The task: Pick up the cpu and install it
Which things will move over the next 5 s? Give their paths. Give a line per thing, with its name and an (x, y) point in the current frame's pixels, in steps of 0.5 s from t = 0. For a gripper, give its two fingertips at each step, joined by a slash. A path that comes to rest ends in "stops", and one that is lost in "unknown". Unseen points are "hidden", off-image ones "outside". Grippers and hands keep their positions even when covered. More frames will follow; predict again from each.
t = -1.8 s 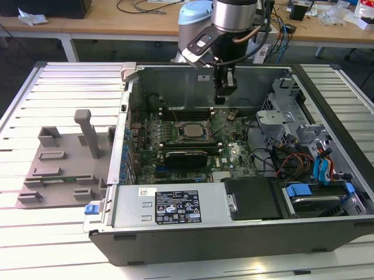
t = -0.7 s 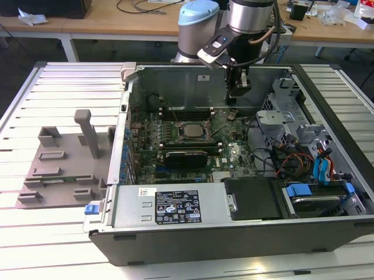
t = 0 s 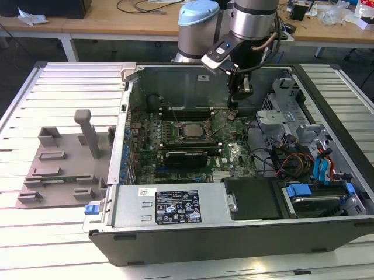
gripper: (232, 107)/(232, 107) (233, 110)/(233, 109) (235, 111)/(234, 111) (235, 111)/(235, 111) (235, 114)/(235, 114) (234, 117)/(234, 117) (232, 118)/(232, 118) (230, 118)/(230, 118) (226, 118)/(226, 118) (223, 118)/(223, 118) (222, 118)/(222, 118)

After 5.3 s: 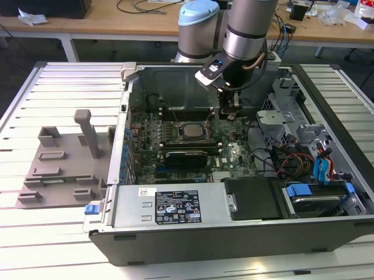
metal CPU socket retention plate: (211, 121) (210, 121) (209, 121) (208, 121) (208, 121) (207, 120) (203, 123) (199, 126) (195, 129) stops
gripper: (221, 118)/(221, 118) (220, 118)/(220, 118) (219, 118)/(218, 118) (218, 118)/(218, 118) (217, 118)/(217, 118) (216, 118)/(216, 118) (213, 118)/(213, 118) (210, 118)/(210, 118) (207, 119)/(207, 118) (204, 119)/(204, 118) (201, 119)/(201, 119)

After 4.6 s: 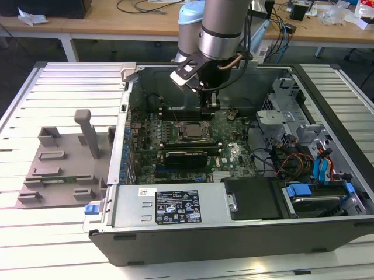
gripper: (203, 119)/(203, 119) (201, 119)/(200, 119) (198, 119)/(198, 119) (194, 119)/(194, 119) (191, 121)/(191, 120) (191, 122)/(191, 122) (190, 123)/(190, 123) (190, 124)/(190, 124) (189, 126)/(189, 126) (188, 130)/(188, 130) (195, 130)/(195, 129)

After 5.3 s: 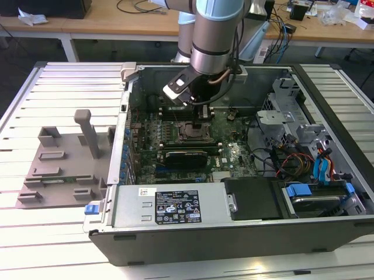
gripper: (196, 128)/(196, 128) (196, 126)/(196, 126) (196, 125)/(196, 125) (196, 125)/(196, 124) (196, 124)/(196, 124) (197, 123)/(196, 123) (197, 121)/(197, 121) (197, 120)/(197, 120) (197, 119)/(197, 119) stops

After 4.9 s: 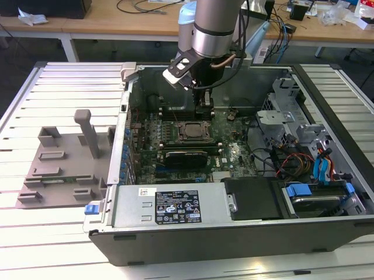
gripper: (197, 118)/(197, 117) (197, 115)/(197, 115) (198, 113)/(198, 112) (198, 110)/(198, 110) stops

